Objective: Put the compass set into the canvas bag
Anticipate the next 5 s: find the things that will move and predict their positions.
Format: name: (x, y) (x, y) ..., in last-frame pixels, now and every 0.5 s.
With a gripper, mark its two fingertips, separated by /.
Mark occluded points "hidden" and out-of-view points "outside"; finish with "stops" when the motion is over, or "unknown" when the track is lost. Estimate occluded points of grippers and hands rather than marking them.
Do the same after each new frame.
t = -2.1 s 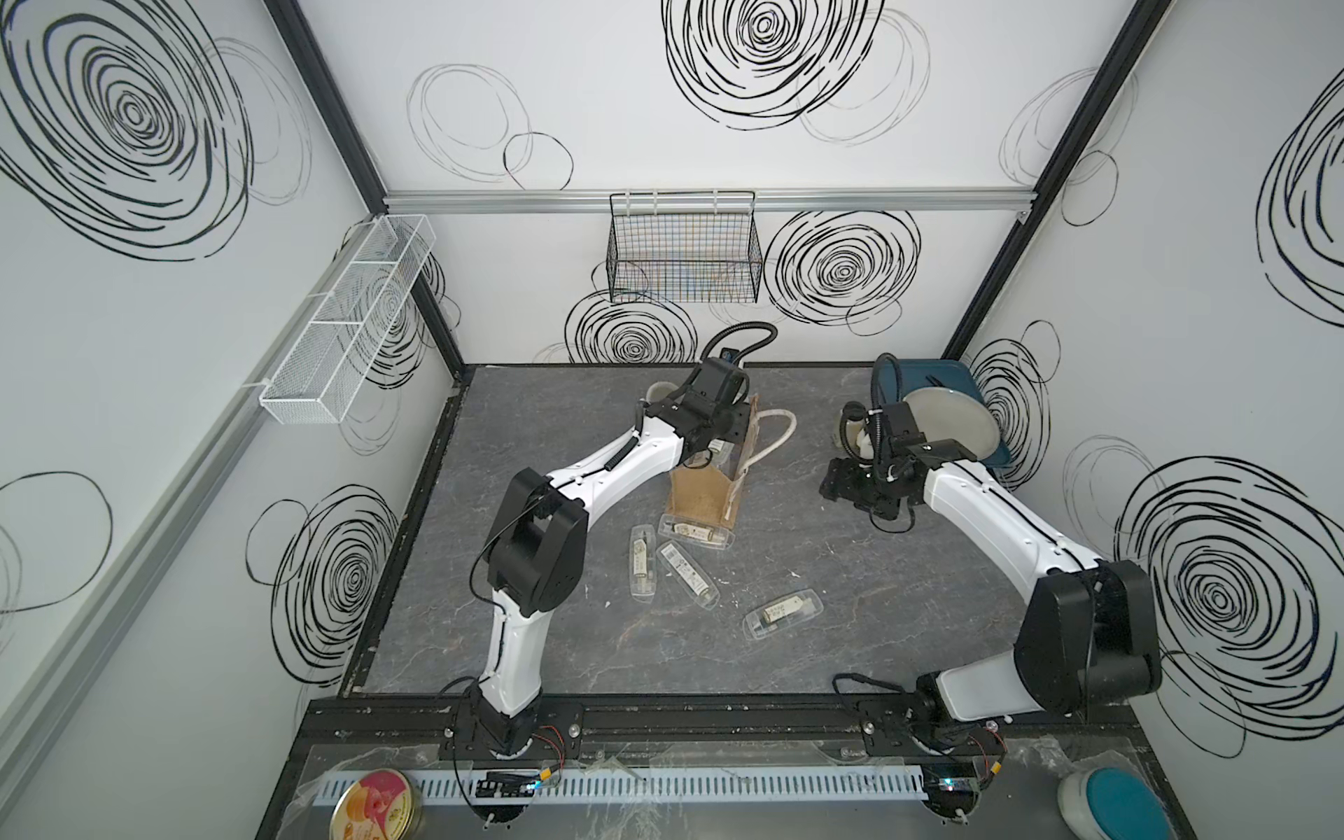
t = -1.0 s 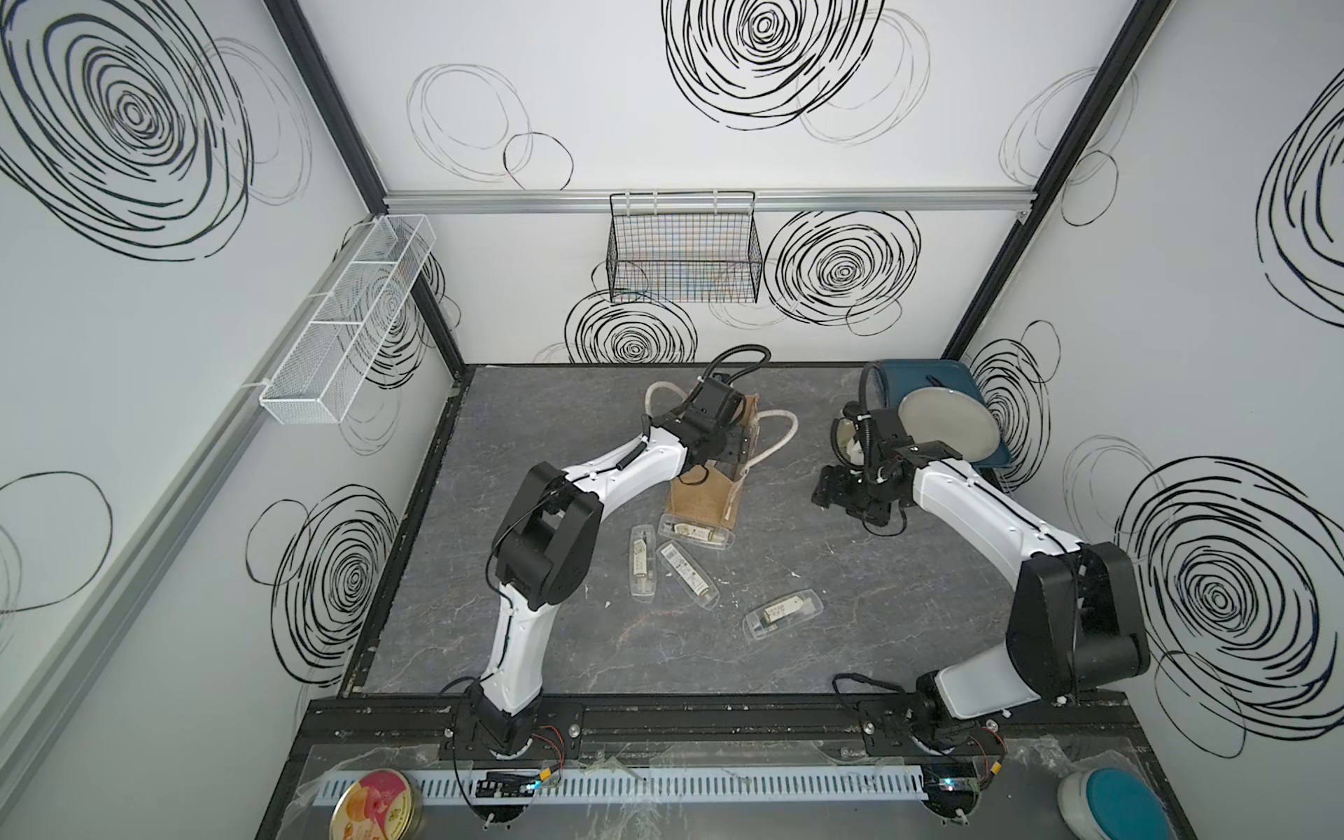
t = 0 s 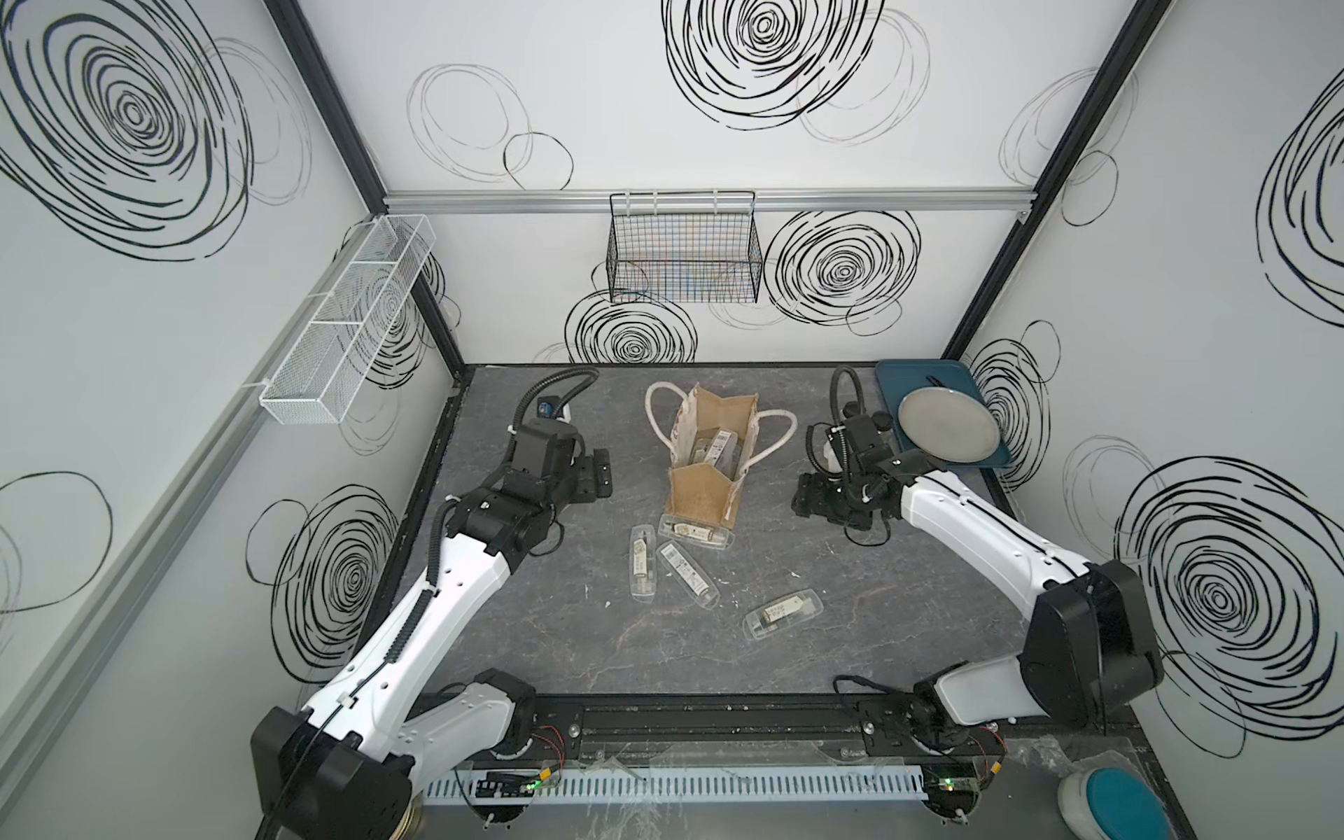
clear plastic compass case: hidden hidden (569, 479) (572, 480) (575, 481) (578, 481) (580, 487) (583, 487) (587, 487) (605, 475) (643, 451)
left gripper: (575, 491)/(609, 491) (566, 493)/(601, 493) (565, 481)/(603, 481) (567, 485)/(606, 486) (571, 487)/(611, 491) (573, 487)/(613, 491) (571, 485)/(601, 487) (573, 486)/(599, 488) (577, 487)/(602, 489) (594, 476)/(620, 478) (630, 453)/(657, 457)
right gripper: (796, 510)/(827, 521) (801, 513)/(832, 524) (802, 514)/(834, 525) (802, 512)/(833, 522) (804, 514)/(836, 525) (809, 521)/(840, 531) (809, 519)/(840, 529) (813, 515)/(844, 526) (818, 513)/(849, 526) stops

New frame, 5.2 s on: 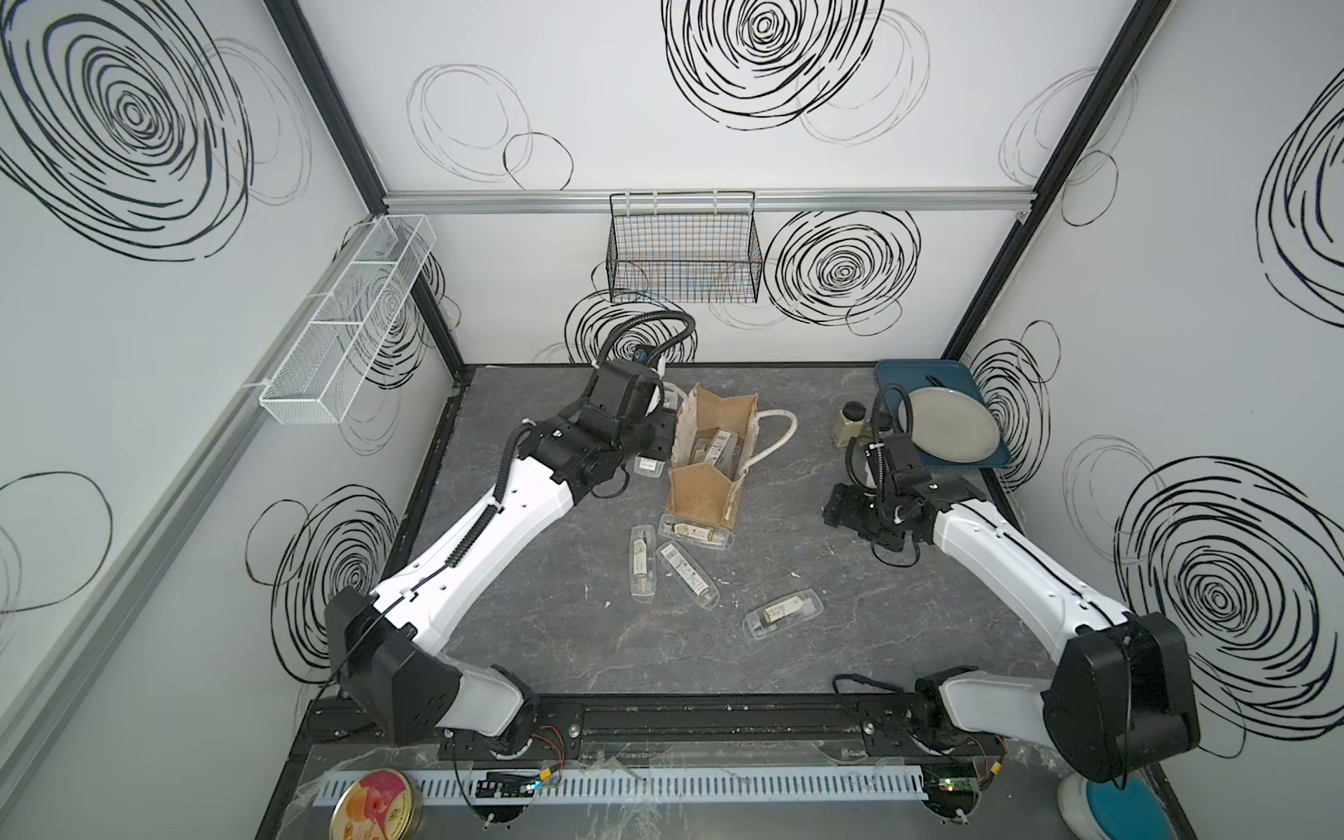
clear plastic compass case: (655, 443) (713, 425) (720, 447) stops
clear plastic compass case: (643, 561) (643, 561) (643, 561) (643, 561) (643, 561) (643, 561) (643, 561) (643, 561) (642, 561) (636, 557) (643, 513)
left gripper: (643, 445)/(670, 449) (704, 418)/(729, 422) (710, 447)/(735, 454) (703, 436)/(735, 443) (672, 467)/(706, 472) (628, 541)/(661, 544) (634, 568)/(668, 574) (633, 575)/(666, 580) (631, 570)/(660, 574) (625, 559)/(651, 563) (631, 516)/(658, 521)

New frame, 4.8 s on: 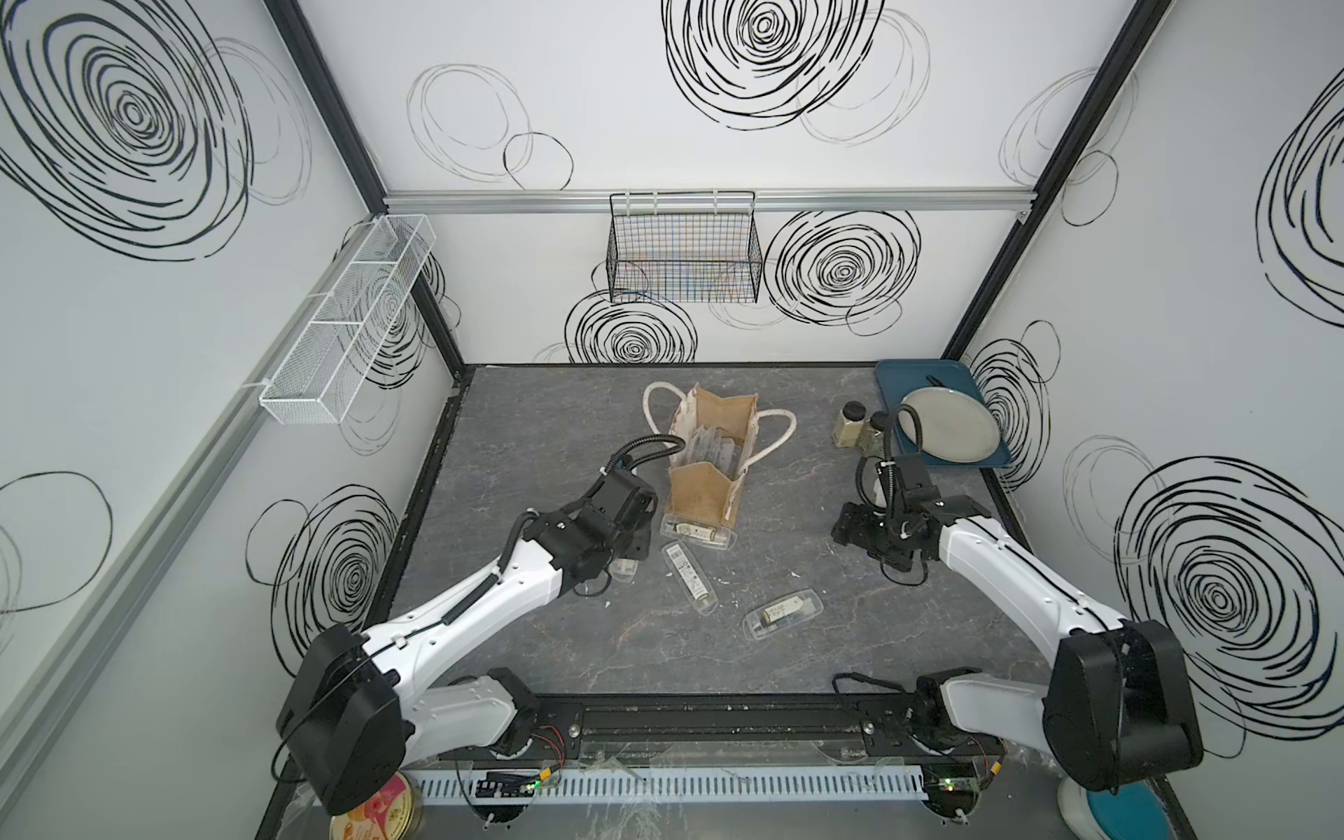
clear plastic compass case: (628, 544) (674, 449) (713, 433) (717, 442) stops
left gripper: (615, 546)/(643, 550) (662, 456)/(689, 462) (704, 433)/(731, 439) (707, 442)/(734, 448) (708, 436)/(740, 443) (669, 495)/(705, 501) (675, 559)/(710, 561) (683, 576)/(720, 575) (685, 580)/(720, 575) (684, 584)/(713, 576) (674, 583)/(702, 581)

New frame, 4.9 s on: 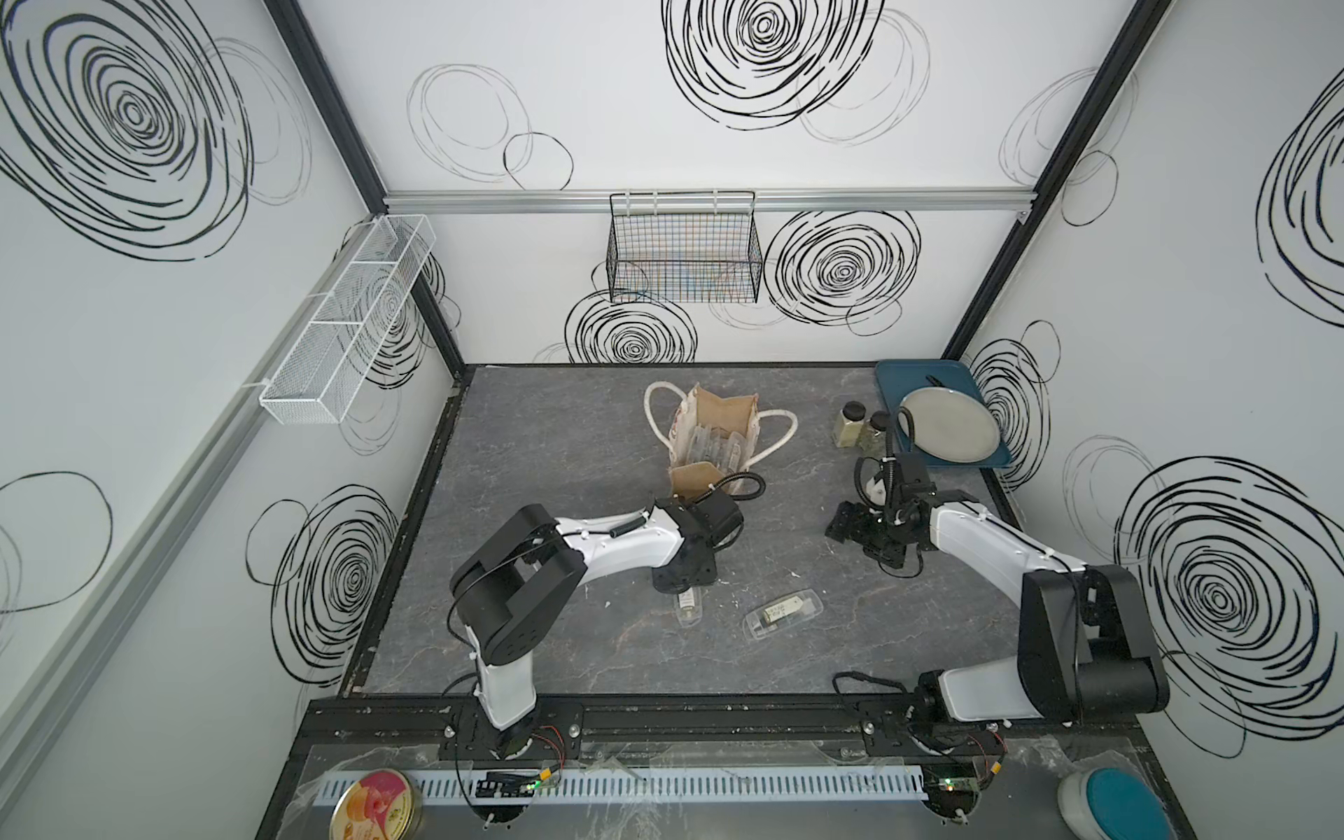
clear plastic compass case: (687, 588) (689, 582) (687, 534) (691, 443) (723, 432) (729, 439) (732, 446) stops
left gripper: (674, 584)/(701, 582) (676, 576)/(703, 576) (675, 534)/(702, 539) (678, 447)/(706, 454) (712, 429)/(740, 436) (717, 436)/(745, 443) (716, 438)/(749, 447) (698, 456)/(732, 464) (686, 549)/(721, 555) (688, 552)/(724, 555) (651, 546)/(685, 544)
right gripper: (827, 533)/(859, 546) (829, 533)/(861, 546) (829, 533)/(860, 546) (821, 533)/(853, 546) (814, 532)/(846, 544) (810, 534)/(841, 546) (806, 535)/(838, 548) (805, 535)/(836, 547) (798, 534)/(829, 545) (792, 551)/(823, 559) (775, 573)/(802, 594)

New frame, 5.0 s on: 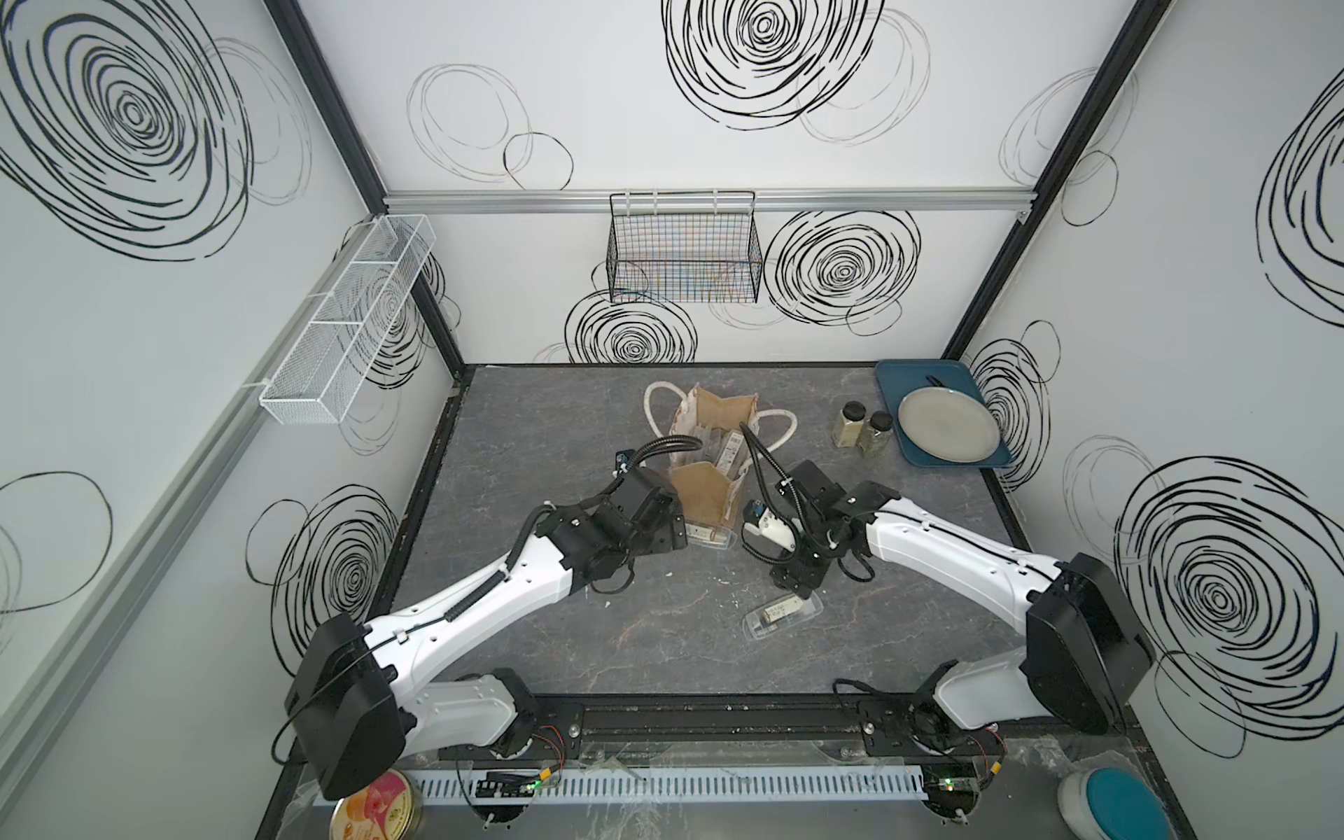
clear plastic compass case: (781, 613) (781, 613) (780, 611) (770, 598) (765, 593) (760, 587) (764, 537) (768, 426) (729, 410) (713, 428) (708, 439)
left gripper: (651, 546)/(685, 544) (632, 549)/(666, 544) (632, 553)/(666, 549) (632, 557)/(665, 552) (627, 558)/(661, 553) (625, 556)/(659, 552) (628, 550)/(661, 546) (634, 544)/(667, 540) (640, 541)/(674, 538) (650, 534)/(684, 535) (649, 540)/(679, 545)
right gripper: (775, 573)/(802, 594) (793, 601)/(805, 633) (786, 601)/(796, 634) (777, 587)/(783, 617) (775, 583)/(777, 611) (773, 578)/(773, 606) (775, 538)/(775, 568) (769, 442)/(771, 469) (724, 421)/(738, 437) (707, 436)/(731, 438) (703, 442)/(733, 441)

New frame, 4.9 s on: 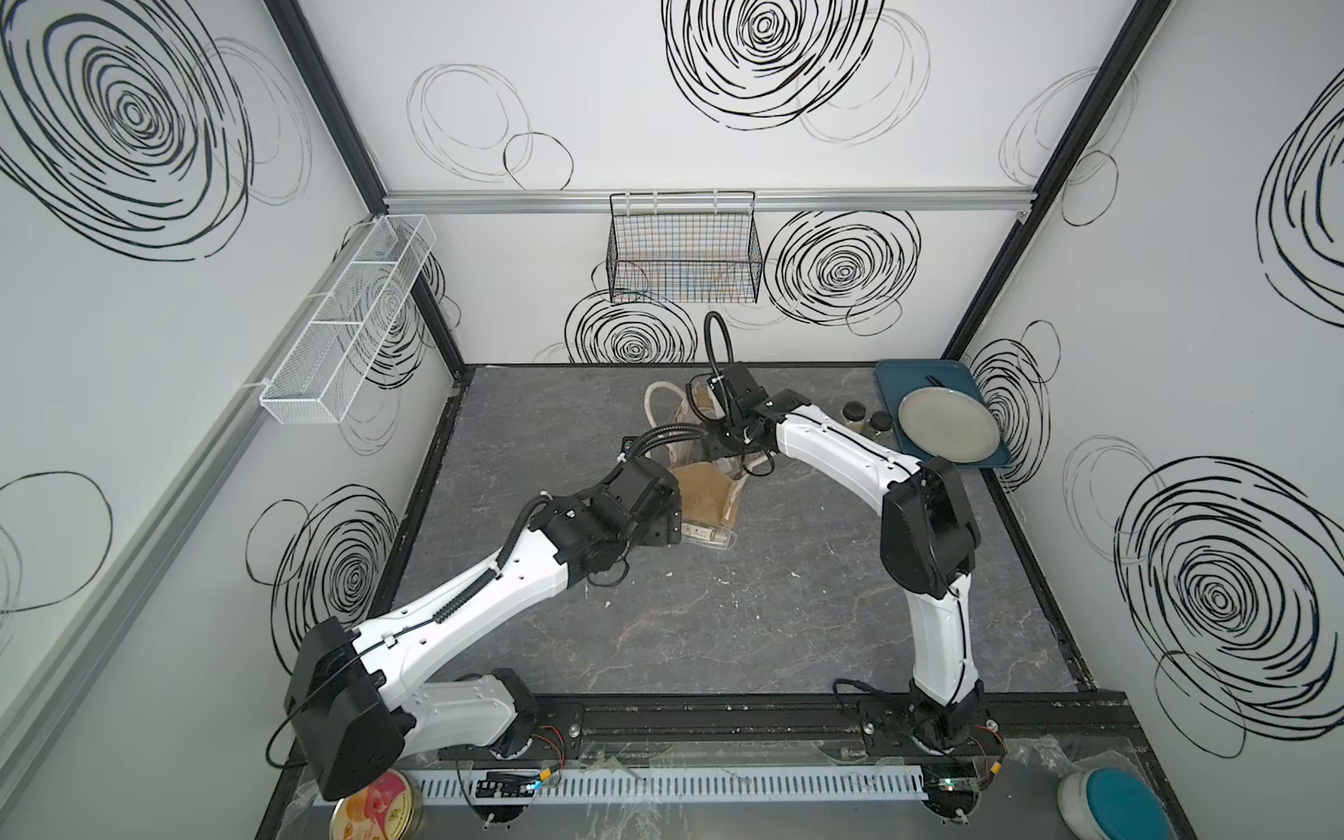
left gripper: (647, 538)/(678, 542) (659, 552)/(685, 569) (706, 550)/(701, 582) (701, 531)/(697, 565) (700, 530)/(695, 563) (704, 543)/(702, 578) (694, 536)/(688, 570) stops
right gripper: (701, 445)/(731, 445) (714, 418)/(746, 416) (815, 469)/(849, 474) (832, 532)/(866, 538) (825, 535)/(858, 539) stops

